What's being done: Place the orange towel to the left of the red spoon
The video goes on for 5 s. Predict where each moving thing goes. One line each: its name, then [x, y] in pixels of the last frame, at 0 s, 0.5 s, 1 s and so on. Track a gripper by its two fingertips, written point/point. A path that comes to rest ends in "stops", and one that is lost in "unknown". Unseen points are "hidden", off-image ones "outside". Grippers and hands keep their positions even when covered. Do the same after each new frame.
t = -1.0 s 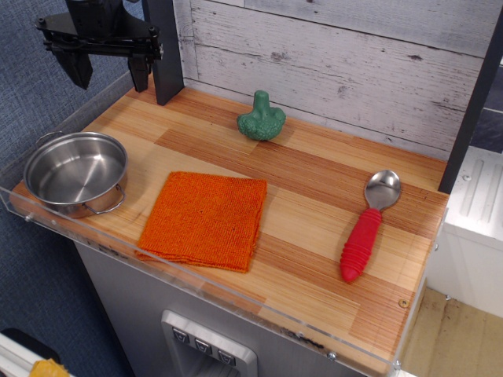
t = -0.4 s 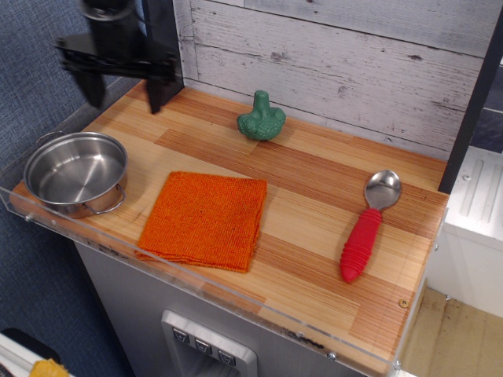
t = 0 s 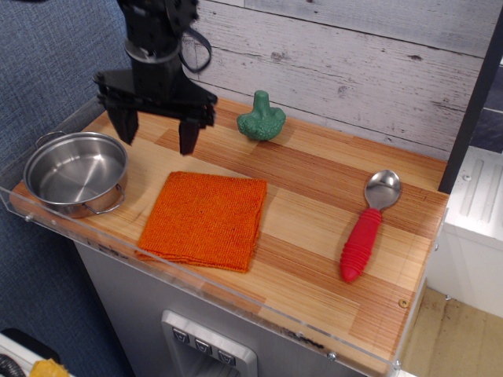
orange towel: [206, 220] [206, 220] [206, 220] [214, 217] [251, 206] [276, 201] [290, 199] [288, 195] stops
black robot gripper: [128, 145]/[186, 155] [155, 182]/[176, 187] [163, 214]/[174, 216] [186, 226]/[197, 229] [223, 210]/[233, 214] [247, 204]/[257, 208] [261, 201]/[271, 204] [258, 187]/[269, 189] [259, 169]/[270, 171] [237, 138]/[274, 146] [214, 108]/[277, 121]

